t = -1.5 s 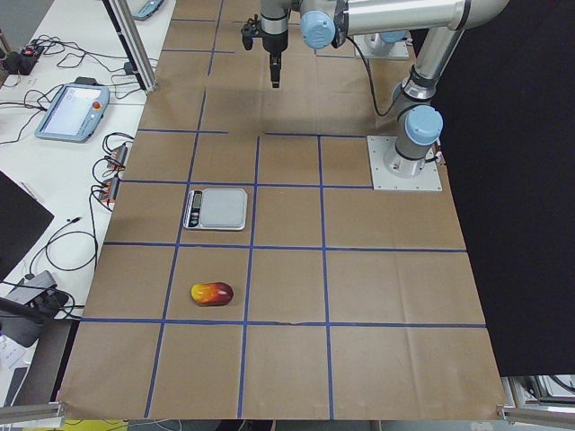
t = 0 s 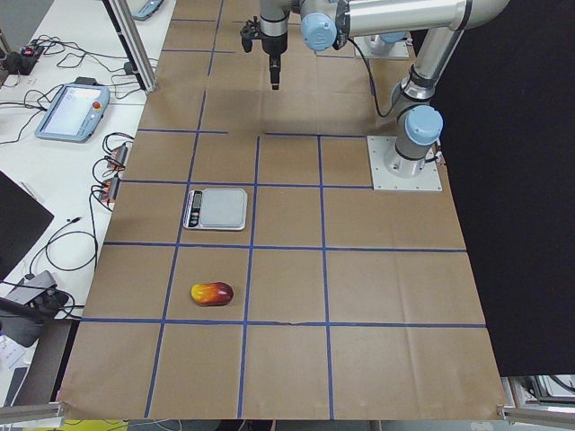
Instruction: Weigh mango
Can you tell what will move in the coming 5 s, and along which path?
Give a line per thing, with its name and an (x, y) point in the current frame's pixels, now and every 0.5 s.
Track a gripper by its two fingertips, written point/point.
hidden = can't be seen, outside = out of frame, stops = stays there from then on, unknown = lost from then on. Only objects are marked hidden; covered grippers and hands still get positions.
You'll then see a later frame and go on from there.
red-yellow mango: (212, 294) (212, 294) (212, 294) (212, 294) (212, 294) (212, 294) (212, 294) (212, 294) (213, 282) (214, 256) (218, 222)
black robot gripper: (275, 89)/(275, 75) (272, 104)/(272, 88) (256, 159)/(257, 142) (239, 220)/(240, 199) (223, 269)/(225, 246) (213, 300)/(215, 276) (215, 307)/(216, 283) (216, 309)/(217, 288) (216, 297)/(217, 279) (216, 271)/(217, 253) (217, 235)/(218, 219)

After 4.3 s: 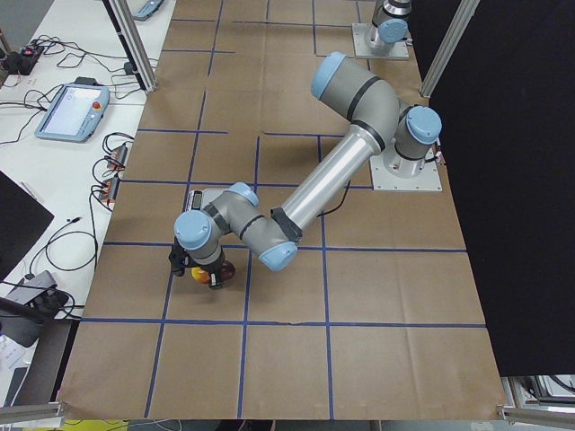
red-yellow mango: (213, 272) (216, 238) (219, 204) stops
black robot gripper: (216, 287)/(217, 269) (217, 252)/(218, 235) (218, 216)/(219, 201) (218, 210)/(219, 194) (217, 211)/(218, 195) (215, 208)/(217, 189) (222, 179)/(225, 160) (241, 129)/(242, 113) (259, 81)/(260, 66) (262, 81)/(263, 67) (266, 81)/(267, 67)

